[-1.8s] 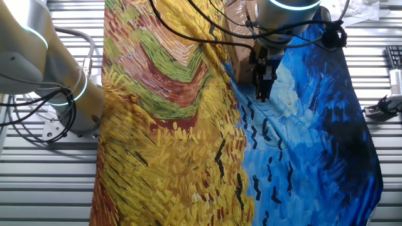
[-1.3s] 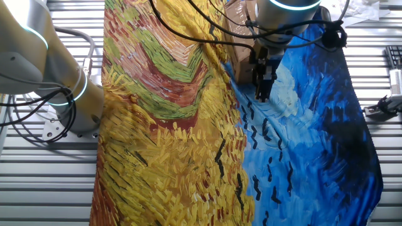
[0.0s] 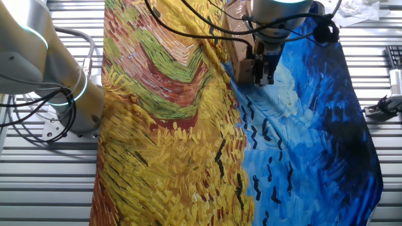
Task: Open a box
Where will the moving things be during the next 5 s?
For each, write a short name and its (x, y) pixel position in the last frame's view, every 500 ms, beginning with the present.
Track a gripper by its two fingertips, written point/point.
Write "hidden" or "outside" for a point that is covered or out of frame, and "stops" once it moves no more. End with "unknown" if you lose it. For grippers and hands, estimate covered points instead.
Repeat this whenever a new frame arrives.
gripper: (258, 77)/(258, 86) (257, 81)/(257, 81) (267, 81)/(267, 81) (273, 67)/(273, 67) (275, 54)/(275, 54) (272, 42)/(272, 42) (267, 38)/(267, 38) stops

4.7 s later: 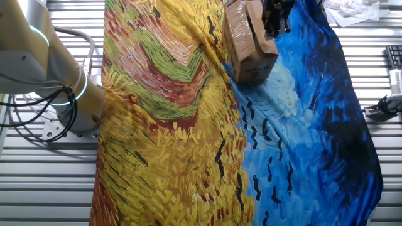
gripper: (267, 38)/(267, 38) (267, 37)/(267, 37) (267, 32)/(267, 32) (263, 24)/(263, 24) (260, 24)/(260, 24) (258, 24)/(258, 24) (255, 25)/(255, 25) (253, 27)/(253, 27) (251, 27)/(251, 27) (247, 27)/(247, 27) (241, 26)/(241, 26)

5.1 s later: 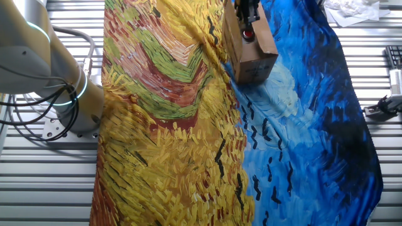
gripper: (239, 27)/(239, 27) (231, 28)/(231, 28) (224, 30)/(224, 30) (220, 31)/(220, 31) (218, 33)/(218, 33) (219, 37)/(219, 37) (221, 38)/(221, 38) (226, 37)/(226, 37) (226, 38)/(226, 38) (225, 36)/(225, 36) (219, 26)/(219, 26)

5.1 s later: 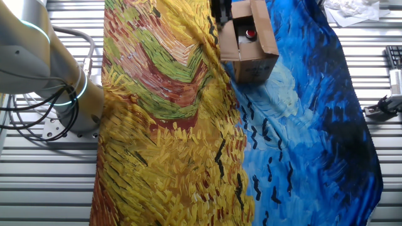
gripper: (219, 26)/(219, 26) (223, 22)/(223, 22) (231, 24)/(231, 24) (239, 26)/(239, 26) (246, 27)/(246, 27) (250, 26)/(250, 26) (256, 25)/(256, 25) (264, 25)/(264, 25) (267, 24)/(267, 24) stops

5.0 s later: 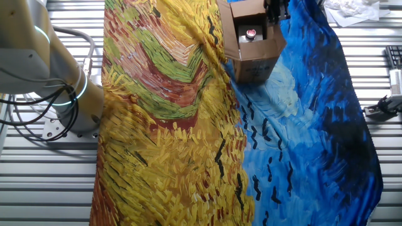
gripper: (268, 25)/(268, 25) (268, 25)/(268, 25) (268, 25)/(268, 25) (268, 25)/(268, 25) (270, 23)/(270, 23) (276, 18)/(276, 18) (280, 19)/(280, 19) (285, 21)/(285, 21) (287, 23)/(287, 23) (288, 27)/(288, 27) (284, 31)/(284, 31)

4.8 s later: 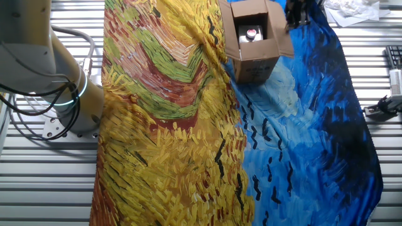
gripper: (286, 30)/(286, 30) (282, 33)/(282, 33) (280, 33)/(280, 33) (278, 34)/(278, 34) (278, 34)/(278, 34) (277, 26)/(277, 26) (274, 20)/(274, 20) stops

